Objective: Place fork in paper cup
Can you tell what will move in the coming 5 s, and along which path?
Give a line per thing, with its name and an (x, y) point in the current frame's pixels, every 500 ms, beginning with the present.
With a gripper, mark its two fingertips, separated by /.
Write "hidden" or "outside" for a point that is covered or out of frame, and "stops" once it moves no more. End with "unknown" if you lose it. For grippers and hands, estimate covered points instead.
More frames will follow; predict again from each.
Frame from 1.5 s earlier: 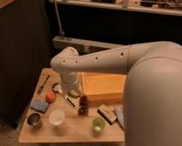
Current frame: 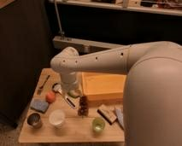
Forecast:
robot's right gripper: (64, 96)/(82, 94) (64, 96)/(82, 94) (64, 96)/(82, 94) (60, 88)/(78, 88) (56, 83)/(74, 84) (55, 81)/(73, 83) (41, 75)/(59, 75) (30, 71)/(47, 72) (26, 82)/(43, 81) (27, 86)/(43, 85) (29, 87)/(44, 86)

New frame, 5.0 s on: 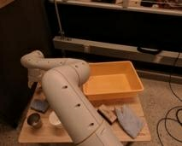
dark fork: (43, 85) (43, 85) (43, 85) (43, 85) (42, 84) (42, 79) (45, 74) (52, 76) (57, 78) (56, 79) (55, 87)
robot's right gripper: (29, 87)/(44, 86) (31, 87)/(46, 87) (32, 89)/(46, 89) (37, 89)/(41, 89) (40, 89)/(41, 89) (40, 82)/(42, 82) (44, 76)/(45, 76) (51, 80)/(53, 81) (59, 82)/(60, 83) (58, 83)/(59, 83) (57, 91)/(58, 92)

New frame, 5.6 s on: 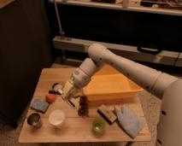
dark fork: (60, 94) (60, 104) (66, 110) (70, 114) (67, 115) (63, 114) (62, 115) (61, 115) (61, 117) (61, 118) (61, 118)
robot's right gripper: (64, 98)/(65, 99) (65, 108)/(66, 108) (70, 114)/(71, 114) (75, 117)/(76, 118) (67, 118)/(68, 118) (65, 117)/(66, 117) (63, 116)/(64, 117) (57, 115)/(68, 119) (53, 112)/(73, 120) (51, 111)/(70, 119) (49, 110)/(68, 118)

